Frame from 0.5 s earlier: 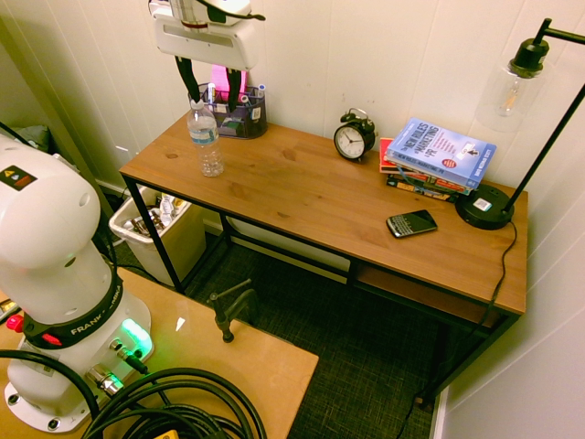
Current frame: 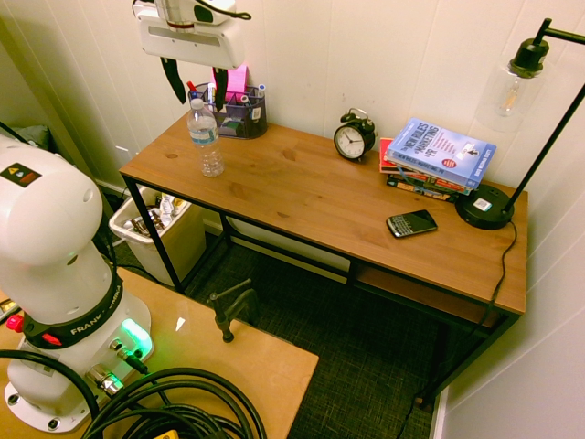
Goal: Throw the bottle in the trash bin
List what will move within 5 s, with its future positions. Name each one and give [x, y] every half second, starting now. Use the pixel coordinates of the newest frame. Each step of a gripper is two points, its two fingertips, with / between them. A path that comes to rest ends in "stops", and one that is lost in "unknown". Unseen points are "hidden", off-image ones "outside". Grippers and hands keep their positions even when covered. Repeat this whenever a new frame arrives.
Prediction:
clear plastic water bottle: [206, 139] [205, 138] [205, 137] [205, 136] [205, 134] [172, 123] [126, 108] [118, 125] [123, 152] [132, 168] [140, 184]
robot gripper: [184, 103]/[219, 111] [185, 111]/[219, 117] [187, 119]/[219, 124] [189, 122]/[217, 125] [191, 120]/[214, 123] [155, 109]/[176, 111] [106, 94]/[125, 94] [100, 111]/[117, 111] [107, 137]/[124, 137] [104, 140]/[126, 140] [102, 144]/[127, 143]

